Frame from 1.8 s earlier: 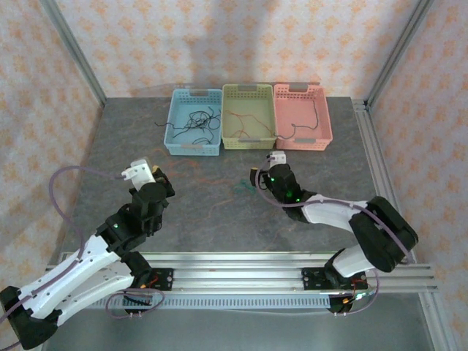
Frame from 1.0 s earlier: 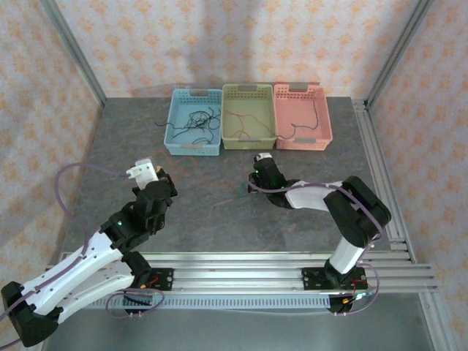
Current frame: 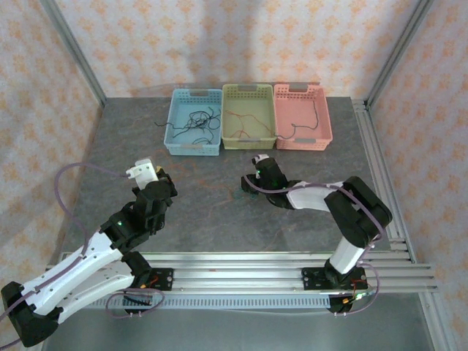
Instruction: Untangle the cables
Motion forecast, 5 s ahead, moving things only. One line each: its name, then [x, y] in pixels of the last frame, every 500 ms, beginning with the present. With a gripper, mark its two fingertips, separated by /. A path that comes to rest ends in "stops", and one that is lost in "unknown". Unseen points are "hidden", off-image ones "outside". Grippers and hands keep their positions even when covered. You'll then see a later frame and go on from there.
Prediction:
orange-red cable: [196, 176] [196, 176] [196, 176] [196, 176] [202, 174] [146, 163] [166, 133] [220, 110] [242, 98] [238, 66] [240, 53]
robot's left gripper: [157, 168]/[157, 168] [158, 168]/[158, 168] [158, 168]/[158, 168] [158, 168]/[158, 168] [160, 169]/[160, 169] [110, 166]/[110, 166] [160, 129]/[160, 129] [208, 70]/[208, 70] [231, 63]/[231, 63] [232, 38]/[232, 38] [230, 25]/[230, 25]
robot's right gripper: [245, 180]/[255, 179] [243, 185]/[254, 183] [234, 189]/[246, 186] [234, 191]/[238, 189] [258, 180]/[258, 180] [300, 175]/[300, 175] [298, 171]/[298, 171] [298, 170]/[298, 170] [296, 172]/[296, 172] [293, 174]/[293, 174] [292, 175]/[292, 175]

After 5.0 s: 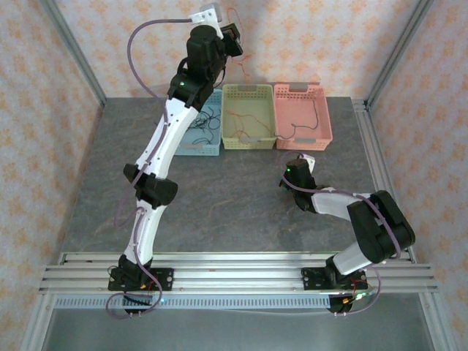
orange-red cable: [240, 53] [239, 47] [239, 46] [244, 46] [247, 92] [250, 117] stops
robot's left gripper: [230, 25]/[230, 25] [228, 15]/[228, 15] outside [236, 26]/[236, 26] [244, 61]/[244, 61] [234, 99]/[249, 99] [204, 123]/[221, 123] [197, 166]/[213, 166] [209, 179]/[222, 180] [231, 190]/[241, 191] [237, 184]/[246, 186]
robot's right gripper: [292, 175]/[292, 175] [292, 175]/[292, 175] [291, 175]/[291, 175] [291, 175]/[291, 175] [290, 175]/[290, 175] [289, 175]/[289, 175] [278, 173]/[278, 173] [262, 172]/[262, 172] [257, 172]/[257, 172] [254, 172]/[254, 172] [253, 171]/[253, 171]

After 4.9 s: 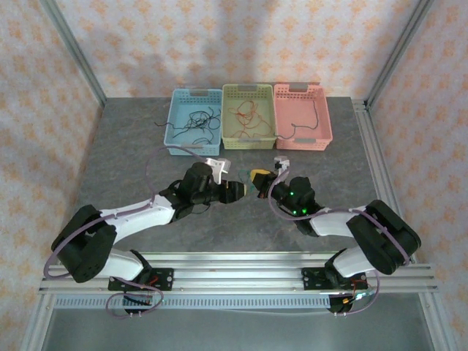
green cable: [248, 181] [248, 181] [247, 181] [243, 181] [240, 181] [237, 182] [234, 183] [232, 185] [232, 186] [232, 184] [234, 179]
robot's left gripper: [237, 186]/[246, 188] [241, 180]/[247, 181] [244, 178]/[244, 178] [224, 171]/[224, 171] [229, 181]/[229, 181] [231, 186]/[231, 186] [229, 184]/[229, 184] [228, 186]/[228, 186] [227, 186]/[227, 186] [226, 185]/[226, 185] [206, 179]/[206, 179]
robot's right gripper: [253, 172]/[253, 172] [252, 171]/[252, 171] [252, 172]/[252, 172] [256, 166]/[265, 164] [256, 169]/[263, 166] [247, 176]/[254, 171] [238, 181]/[241, 177] [236, 181]/[239, 177] [235, 182]/[238, 179] [244, 174]/[244, 174] [291, 160]/[291, 160]

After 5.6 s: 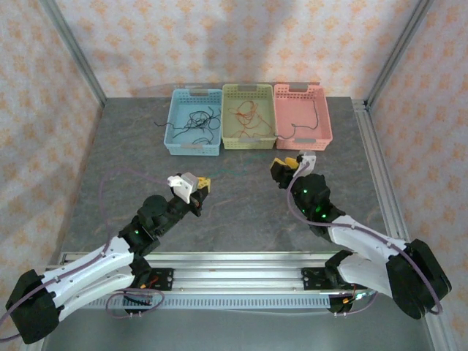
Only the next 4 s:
green cable: [237, 173] [230, 173] [226, 174] [268, 106] [285, 110] [298, 110] [304, 113] stops
robot's left gripper: [208, 179]/[208, 179] [209, 179]/[209, 179] [207, 178]/[211, 180] [177, 169]/[204, 176] [175, 171]/[203, 177] [176, 170]/[204, 176] [151, 169]/[182, 169] [121, 185]/[149, 178] [144, 161]/[168, 160]
robot's right gripper: [276, 159]/[286, 159] [251, 161]/[263, 164] [242, 163]/[242, 163] [300, 100]/[300, 100] [316, 101]/[316, 101] [307, 102]/[318, 110] [327, 124]/[340, 132] [329, 169]/[344, 174] [329, 156]/[348, 163]

